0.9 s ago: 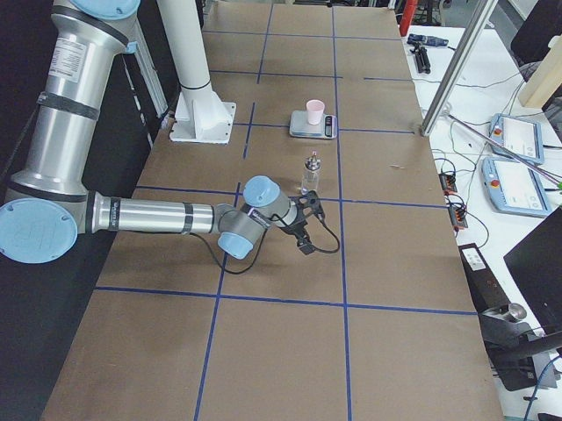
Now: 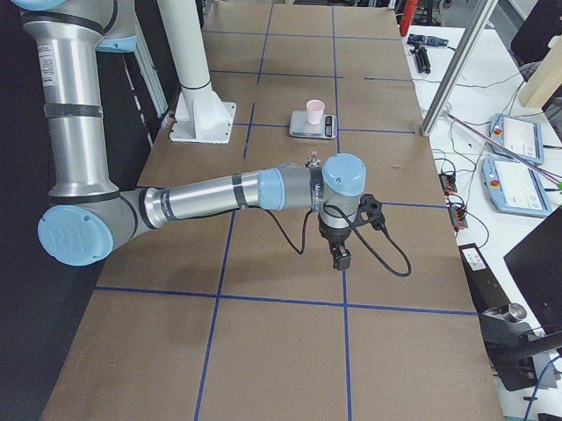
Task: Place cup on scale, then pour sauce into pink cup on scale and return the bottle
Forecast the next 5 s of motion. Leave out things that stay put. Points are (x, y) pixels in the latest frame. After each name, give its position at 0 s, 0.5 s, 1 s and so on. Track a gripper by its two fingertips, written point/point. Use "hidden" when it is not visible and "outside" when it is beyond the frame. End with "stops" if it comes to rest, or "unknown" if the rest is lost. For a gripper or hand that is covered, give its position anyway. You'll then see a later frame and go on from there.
robot's right gripper: (325, 237)/(337, 266) (310, 248)/(319, 278) (309, 249)/(318, 278) (309, 249)/(318, 279) (309, 250)/(317, 279) (307, 252)/(316, 282) (308, 252)/(316, 281) (308, 251)/(317, 281) (309, 250)/(318, 279) stops

